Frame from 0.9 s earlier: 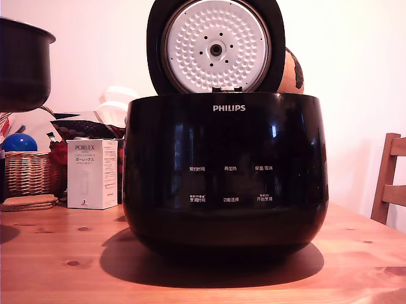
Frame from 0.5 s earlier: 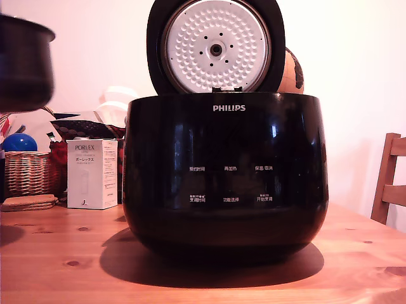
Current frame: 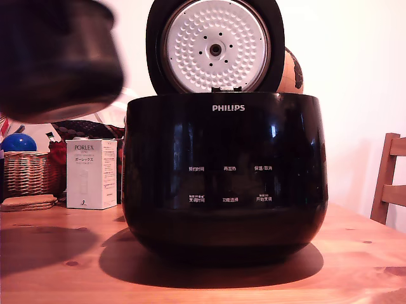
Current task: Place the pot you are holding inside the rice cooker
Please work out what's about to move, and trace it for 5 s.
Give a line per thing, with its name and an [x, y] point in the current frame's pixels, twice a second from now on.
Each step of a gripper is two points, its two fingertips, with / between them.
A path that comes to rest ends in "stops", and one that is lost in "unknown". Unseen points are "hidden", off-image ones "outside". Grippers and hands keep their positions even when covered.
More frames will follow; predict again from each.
black inner pot: [52, 58] [132, 23] [186, 26] [205, 47] [212, 63] [218, 80] [219, 96] [221, 112] [221, 113] [221, 121] [221, 139]
black robot gripper: [62, 32]/[56, 27] outside outside outside outside [225, 63]/[220, 57] [226, 79]/[221, 74] [227, 95]/[222, 90] [227, 96]/[223, 91] [237, 85]/[236, 80] [260, 56]/[268, 52]

